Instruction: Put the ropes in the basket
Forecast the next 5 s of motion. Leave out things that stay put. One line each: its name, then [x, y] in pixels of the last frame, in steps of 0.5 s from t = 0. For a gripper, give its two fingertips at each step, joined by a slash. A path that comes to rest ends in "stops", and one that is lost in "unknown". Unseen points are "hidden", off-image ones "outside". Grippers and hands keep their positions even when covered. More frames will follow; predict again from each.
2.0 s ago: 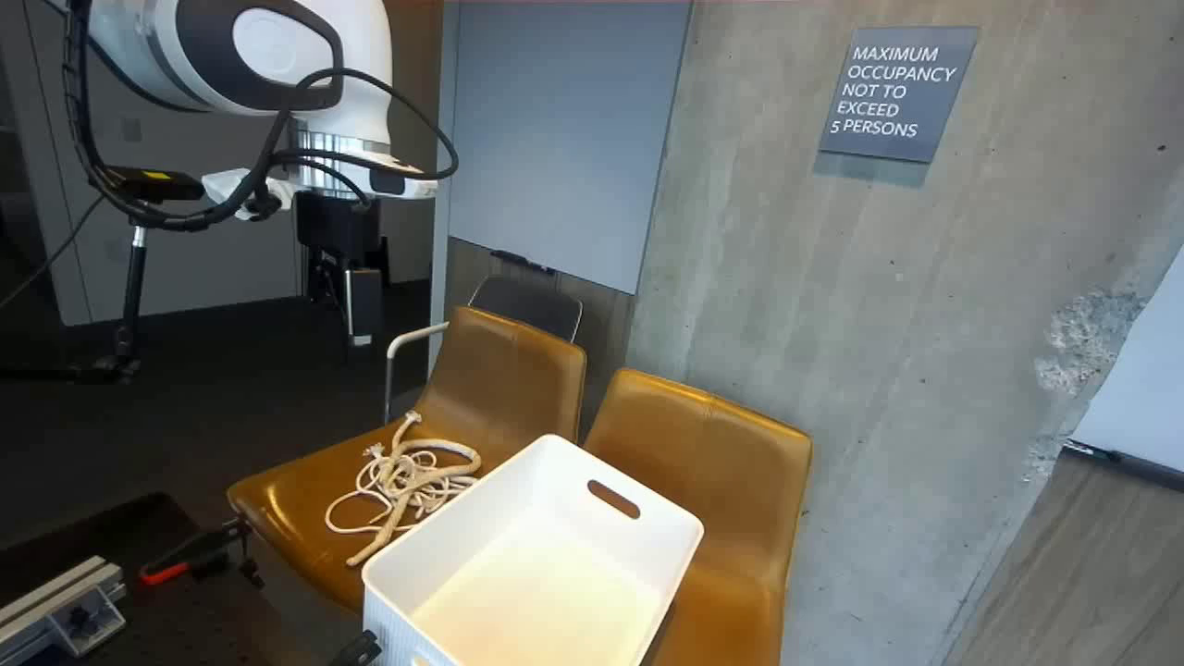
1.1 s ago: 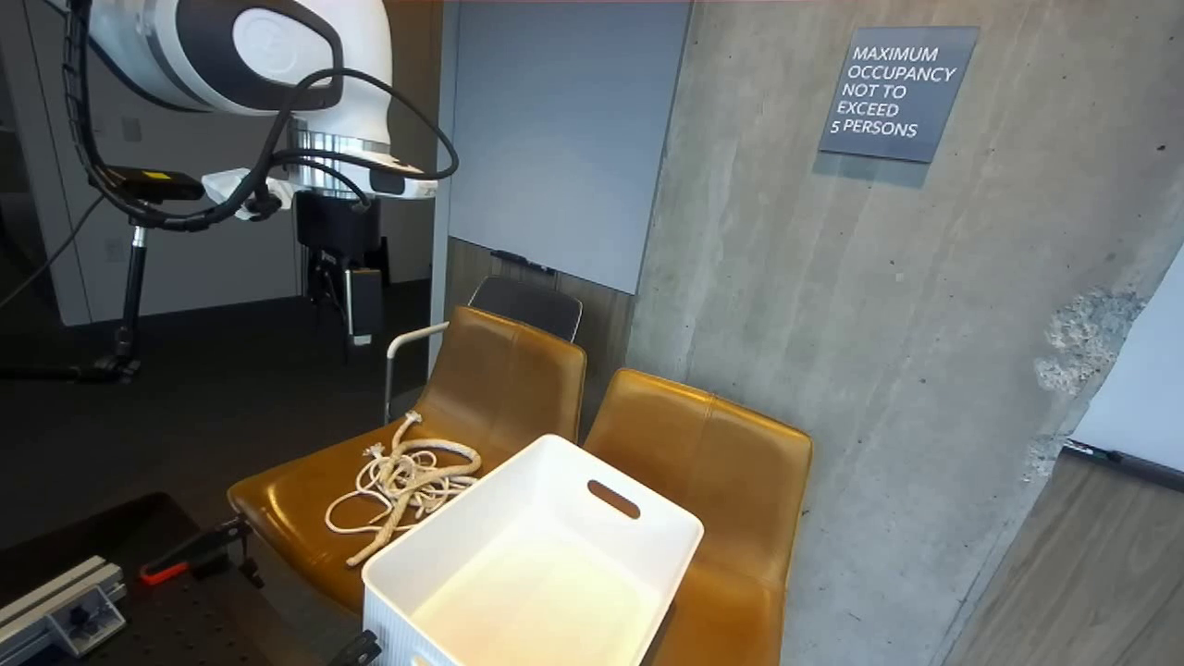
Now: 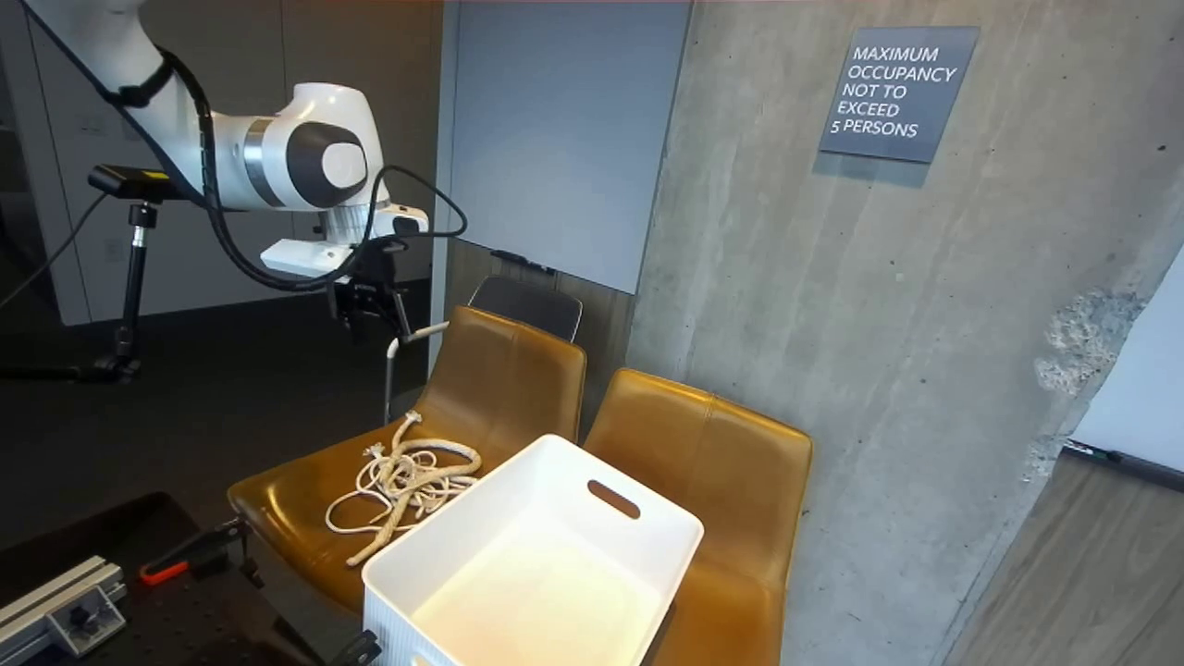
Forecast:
white rope bundle: [413, 487] [413, 487] [413, 487] [412, 486] [409, 485] [408, 481] [413, 466] [430, 412] [481, 350] [557, 301] [622, 385]
gripper: [410, 353]/[367, 342] [441, 383]/[400, 375] [456, 444]/[416, 435] [426, 486]/[388, 474] [417, 490]/[390, 482] [405, 484]/[399, 482] [420, 461]/[420, 461] [452, 386]/[452, 386] [502, 304]/[502, 304] [592, 244]/[592, 244] [638, 320]/[638, 320]

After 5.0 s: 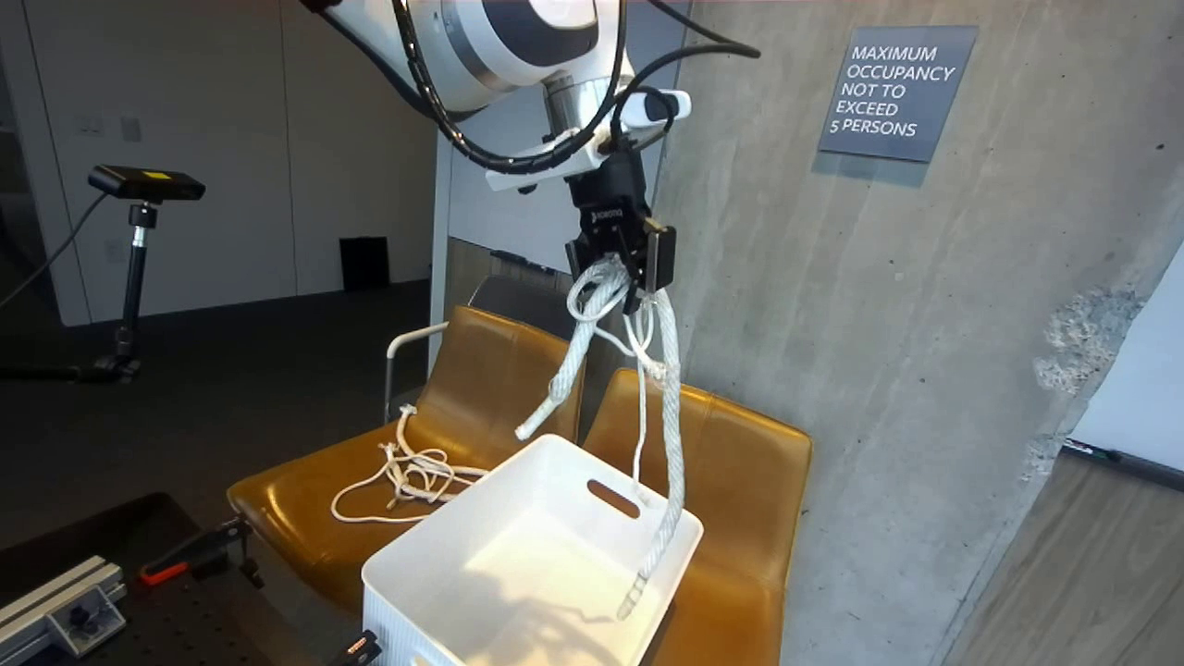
white rope bundle: [622, 385] [542, 478] [516, 538] [538, 590] [546, 607] stops
gripper: [638, 320]/[638, 320] [564, 436]/[564, 436] [550, 477]/[542, 473] [550, 431]/[511, 419] [463, 373]/[414, 364] [442, 391]/[394, 386] [432, 424]/[384, 425] [423, 442]/[376, 451] [431, 458]/[387, 474] [452, 462]/[412, 481] [455, 469]/[421, 486]

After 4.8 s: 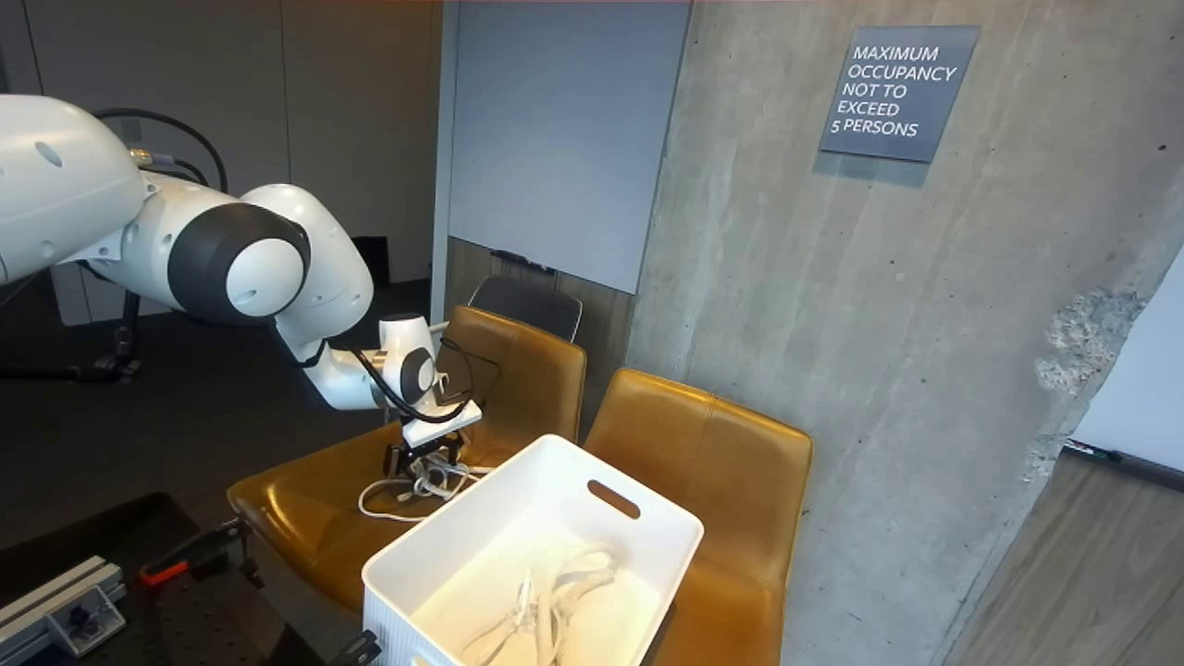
white rope bundle: [427, 479] [434, 482] [436, 478] [447, 452] [474, 408] [525, 381] [589, 367] [653, 354] [727, 310] [767, 256] [664, 216]
gripper: [455, 464]/[416, 484] [452, 477]/[431, 488] [441, 478]/[440, 478] [456, 427]/[456, 427] [495, 367]/[495, 367] [566, 316]/[566, 316] [678, 267]/[678, 267] [742, 222]/[742, 222] [807, 132]/[807, 132] [833, 13]/[833, 13] [738, 15]/[738, 15]

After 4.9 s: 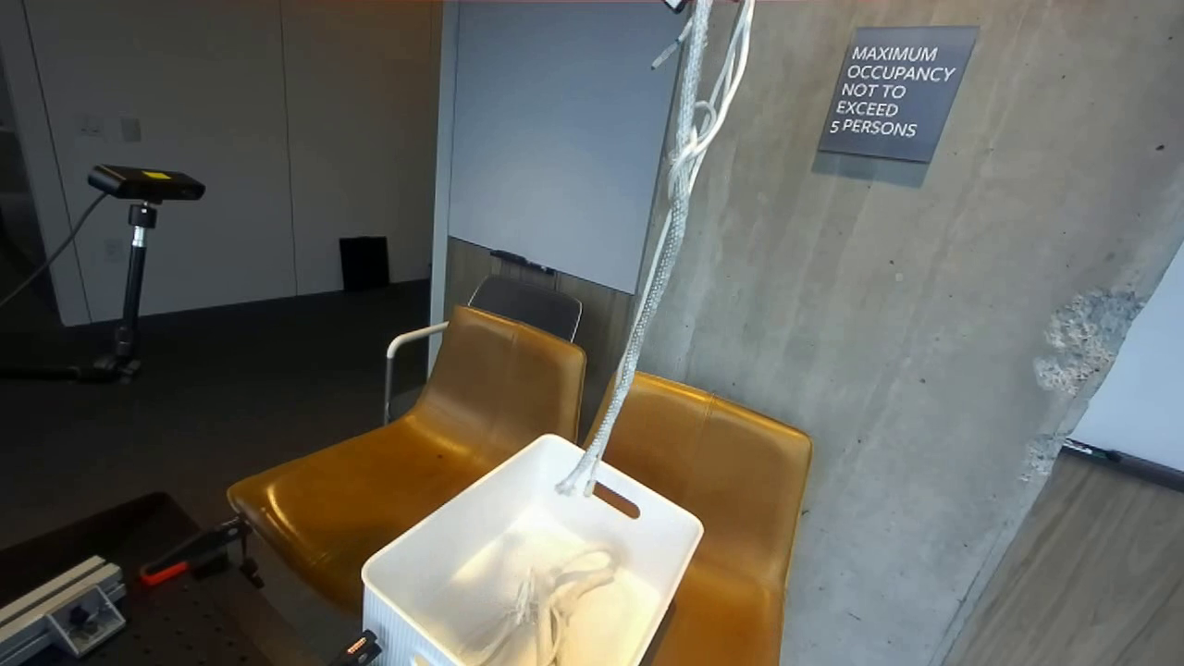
white rope bundle: [546, 607] [546, 607] [546, 607] [546, 607] [546, 607] [546, 607] [546, 607] [546, 607] [546, 609] [552, 613] [567, 618]
white rope bundle: [673, 204] [607, 298] [573, 384] [568, 469] [558, 544] [540, 594] [531, 612] [531, 612] [532, 614] [539, 617] [552, 620]
gripper: [753, 4]/[753, 4] [653, 132]/[653, 132] [596, 245]/[596, 245] [613, 339]/[613, 339] [591, 446]/[591, 446] [584, 477]/[558, 473] [600, 470]/[539, 467] [591, 549]/[526, 547] [581, 607]/[519, 606] [594, 628]/[536, 631] [593, 633]/[564, 635]

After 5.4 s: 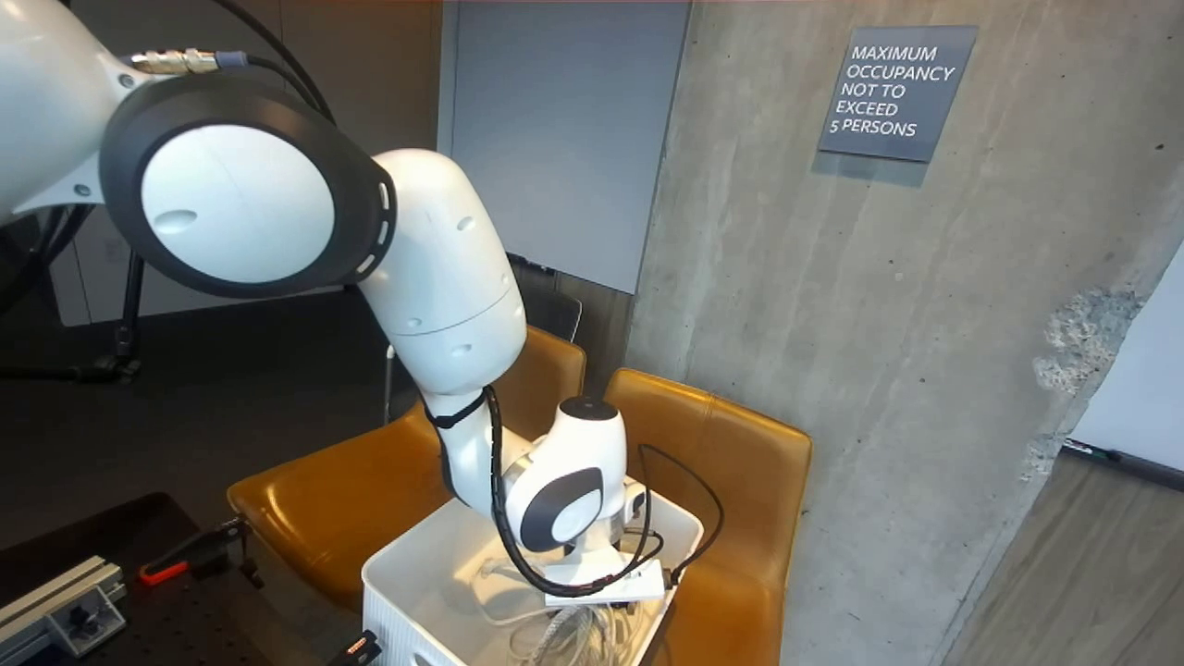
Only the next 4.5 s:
white rope bundle: [585, 618] [592, 580] [564, 485] [485, 349] [412, 328] [389, 368] [391, 447] [392, 485] stops
white rope bundle: [570, 620] [588, 580] [561, 485] [475, 356] [399, 338] [380, 375] [381, 452] [379, 490] stops
gripper: [593, 626]/[592, 626] [611, 548]/[611, 548] [588, 450]/[588, 450] [521, 311]/[521, 311] [427, 292]/[427, 292] [417, 341]/[409, 342] [426, 341]/[391, 343] stops

